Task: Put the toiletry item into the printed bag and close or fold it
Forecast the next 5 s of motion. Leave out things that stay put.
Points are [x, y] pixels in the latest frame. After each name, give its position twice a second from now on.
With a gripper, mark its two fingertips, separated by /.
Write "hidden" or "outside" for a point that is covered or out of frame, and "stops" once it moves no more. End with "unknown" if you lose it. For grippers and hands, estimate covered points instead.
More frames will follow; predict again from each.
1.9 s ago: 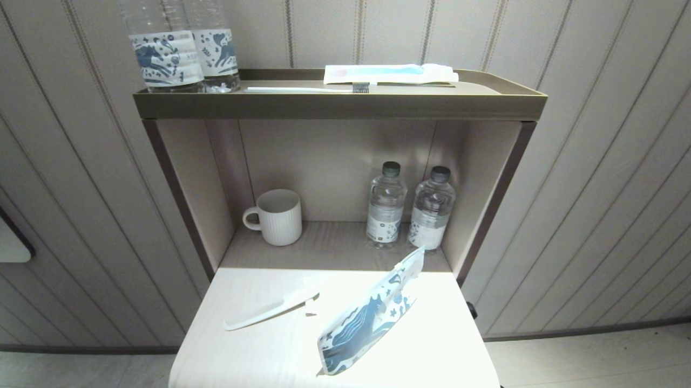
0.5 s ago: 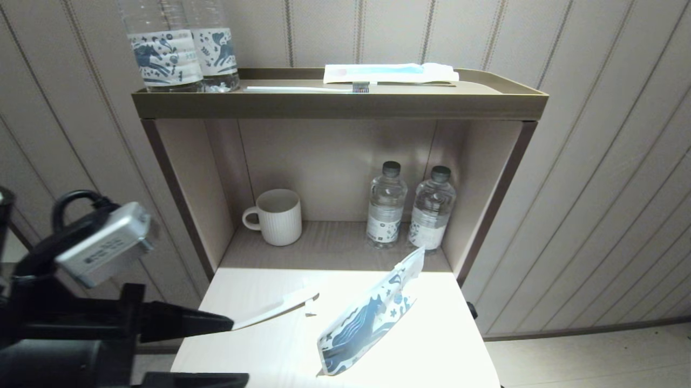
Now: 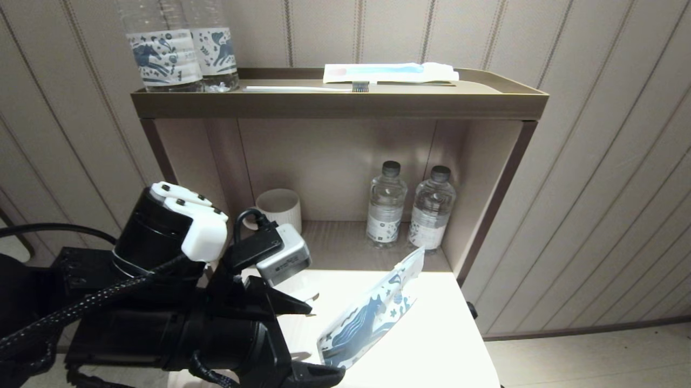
blue and white printed bag: [370, 317] [370, 317] [376, 317] [380, 321] [383, 326] [383, 326] [381, 318] [387, 313] [394, 301] [400, 305] [409, 335]
robot's left gripper: [314, 316]/[350, 383] [337, 324]/outside [355, 326]/outside [370, 320]/[415, 386] [373, 321]/outside [368, 326]/outside [356, 318]/[396, 372] [377, 336]/[378, 337] [377, 334]/[378, 335] [346, 355]/[347, 358] outside

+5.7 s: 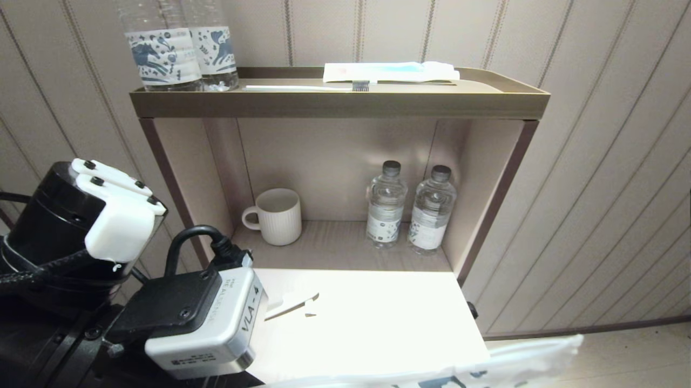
blue and white printed bag: [421, 379] hidden [356, 368] [373, 350] [378, 354] [389, 346] [391, 342] [389, 341] stops
robot's left gripper: outside outside [287, 336]/[287, 339] [297, 316]/[296, 319] [305, 314]/[305, 317] [319, 310]/[318, 313] [319, 313]/[319, 316] [318, 313]/[318, 316] [319, 313]/[319, 315] [319, 315]/[319, 318] [318, 313]/[316, 325]
robot's right gripper: outside [599, 320]/[599, 317] [512, 346]/[511, 343] [488, 362]/[488, 358] outside/[491, 359] outside/[470, 345] outside/[442, 326] outside/[434, 322] [428, 386]/[429, 341] [428, 364]/[428, 361] [429, 364]/[429, 361]

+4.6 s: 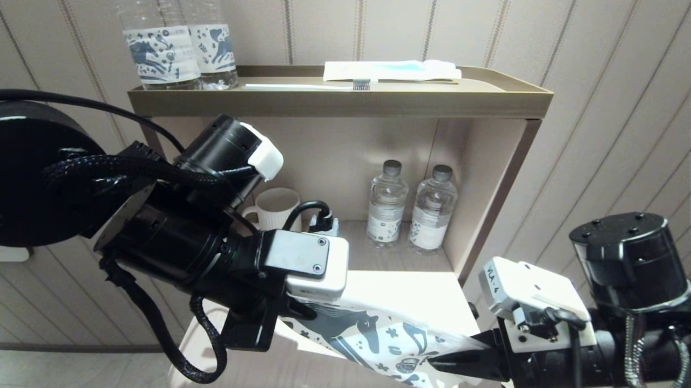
blue and white printed bag: [387, 344] [386, 345] [367, 343] [347, 340] [330, 338] [318, 328] [300, 328] [293, 328] stops
robot's left gripper: [319, 316]/[318, 319] [318, 307]/[314, 332] [334, 254]/[338, 321] [341, 243]/[358, 318] [353, 236]/[375, 315] [341, 234]/[364, 318] [341, 242]/[362, 317] [352, 256]/[372, 332] [350, 264]/[367, 342] [351, 266]/[366, 335] [355, 300]/[356, 303]
robot's right gripper: [429, 363]/[429, 359] [430, 365]/[430, 362] [435, 373]/[435, 370] [422, 370]/[422, 367] [388, 364]/[388, 361] [374, 353]/[374, 350] [353, 363]/[354, 359] [352, 368]/[352, 364] [354, 364]/[354, 361] stops

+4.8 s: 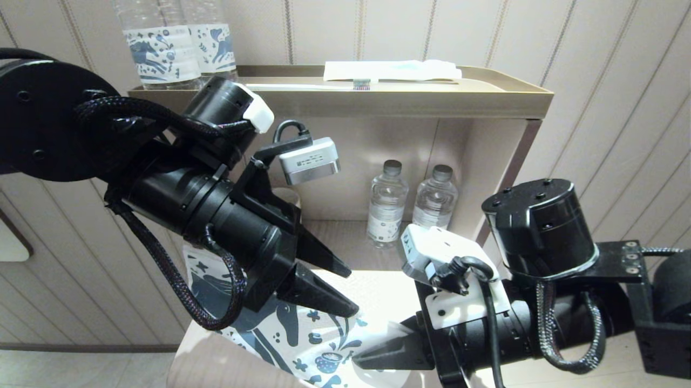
blue and white printed bag: [292, 324] [299, 325] [307, 326] [313, 326] [314, 326] [315, 325] [315, 325] [321, 322] [320, 318] [319, 317] [316, 324]
robot's left gripper: [353, 280]/[362, 318] [355, 306]/[355, 307] [358, 302]/[358, 304] [355, 284]/[362, 315] [355, 271]/[370, 328] [363, 265]/[385, 331] [365, 274]/[378, 316] [372, 295]/[373, 296] [363, 286]/[364, 288] [302, 256]/[302, 257] [316, 263]/[316, 264]
robot's right gripper: [353, 362]/[354, 358] [355, 358]/[356, 354] [355, 362]/[356, 358] [355, 364]/[355, 360] [356, 363]/[356, 360] [356, 363]/[357, 359] [357, 363]/[357, 360] [358, 362]/[358, 358] [358, 363]/[358, 359] [384, 382]/[384, 378] [359, 366]/[359, 362]

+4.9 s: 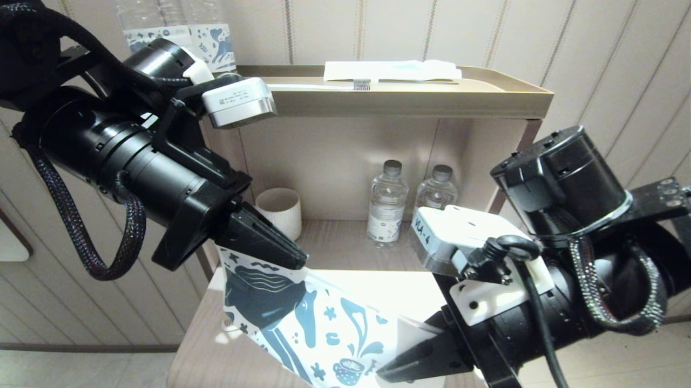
blue and white printed bag: [320, 323] [306, 326] [292, 330] [281, 331] [283, 326] [286, 321] [291, 319] [291, 318] [291, 317] [295, 317] [299, 318]
robot's left gripper: [306, 268]/[306, 269] [319, 264]/[319, 266] [324, 252]/[321, 277] [323, 251]/[318, 293] [327, 243]/[325, 291] [321, 241]/[319, 301] [324, 239]/[324, 301] [328, 238]/[328, 301] [330, 243]/[331, 307] [330, 243]/[332, 309] [331, 254]/[332, 288]
robot's right gripper: [377, 376]/[377, 372] [341, 378]/[341, 373] [337, 386]/[337, 381] [336, 387]/[336, 383] [334, 382]/[334, 377] [334, 371]/[335, 367] [332, 371]/[332, 367] stops

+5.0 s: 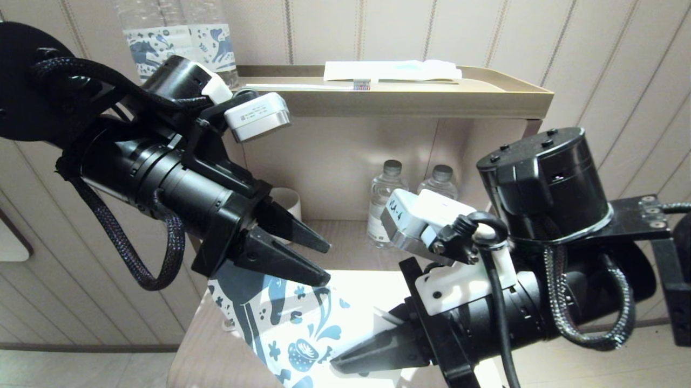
blue and white printed bag: [299, 318] [317, 307] [335, 296] [368, 297] [369, 327] [351, 322] [342, 311] [344, 314] [337, 327] stops
robot's left gripper: [331, 254]/[332, 288] [330, 276]/[330, 277] [324, 259]/[324, 261] [311, 240]/[312, 241] [313, 246]/[313, 247] [302, 238]/[302, 239] [264, 267]/[264, 268] [257, 249]/[258, 278] [264, 248]/[261, 302] [266, 253]/[262, 316] [267, 267]/[264, 302]
robot's right gripper: [330, 367]/[331, 363] [329, 366]/[330, 362] [363, 328]/[363, 324] [412, 323]/[412, 320] [426, 356]/[425, 352] [406, 352]/[406, 348] [382, 326]/[382, 323] [390, 337]/[390, 334] [381, 349]/[381, 345] [378, 356]/[378, 352] [379, 357]/[379, 353]

